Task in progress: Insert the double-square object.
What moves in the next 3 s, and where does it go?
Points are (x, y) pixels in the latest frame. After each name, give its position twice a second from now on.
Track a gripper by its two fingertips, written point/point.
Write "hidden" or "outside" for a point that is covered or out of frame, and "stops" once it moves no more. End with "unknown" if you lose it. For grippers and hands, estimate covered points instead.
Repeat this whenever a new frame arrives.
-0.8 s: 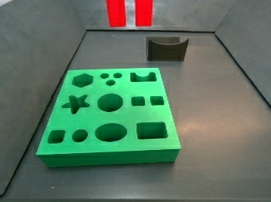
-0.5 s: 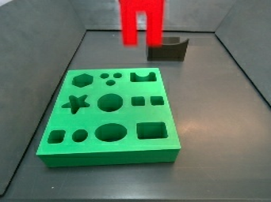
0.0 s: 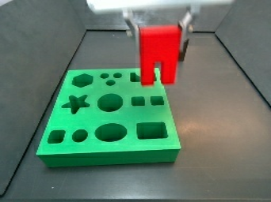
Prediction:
red double-square peg: (159, 53) (155, 69) (153, 73) (152, 76) (151, 79) stops
robot gripper: (138, 53)/(181, 51) (134, 69)/(175, 67) (133, 73)/(174, 71) (131, 77)/(172, 75) (130, 80)/(171, 78) stops

